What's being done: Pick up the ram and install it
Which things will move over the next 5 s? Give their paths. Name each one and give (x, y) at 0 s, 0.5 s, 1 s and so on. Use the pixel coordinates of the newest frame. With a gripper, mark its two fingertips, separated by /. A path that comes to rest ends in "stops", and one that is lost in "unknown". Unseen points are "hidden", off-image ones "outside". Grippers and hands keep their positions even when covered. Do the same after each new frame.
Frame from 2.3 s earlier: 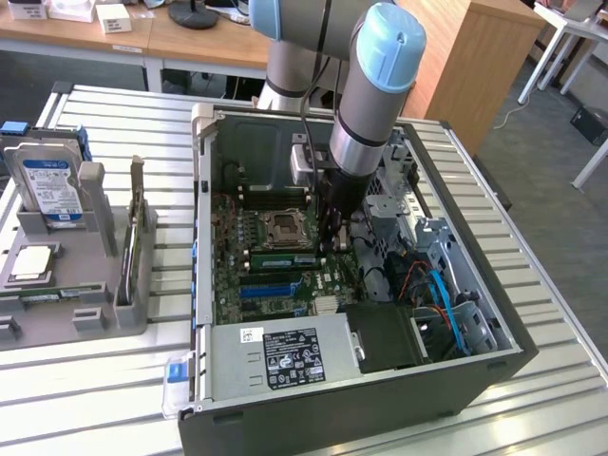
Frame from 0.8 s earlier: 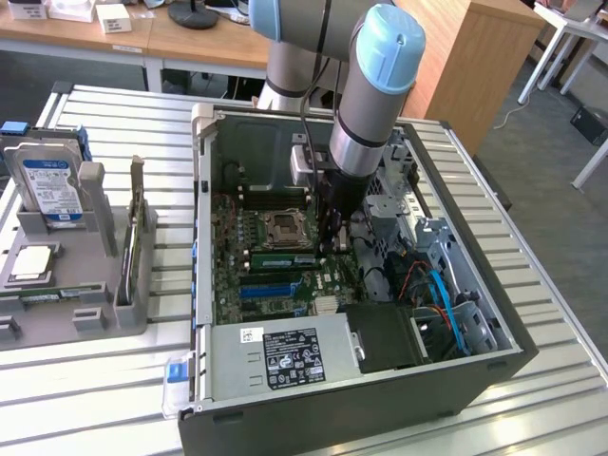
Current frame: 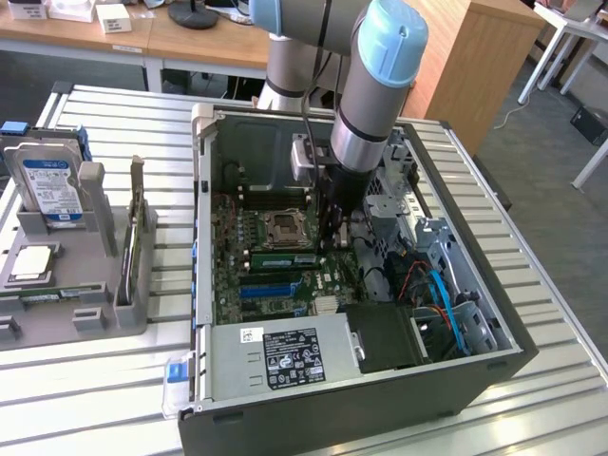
black robot gripper: (322, 252)/(323, 247) (323, 249)/(324, 244) (325, 247)/(326, 242) (319, 246)/(320, 242) (312, 247)/(313, 242) (305, 247)/(306, 242) (294, 248)/(295, 243) (283, 248)/(284, 243) (277, 249)/(278, 244) stops

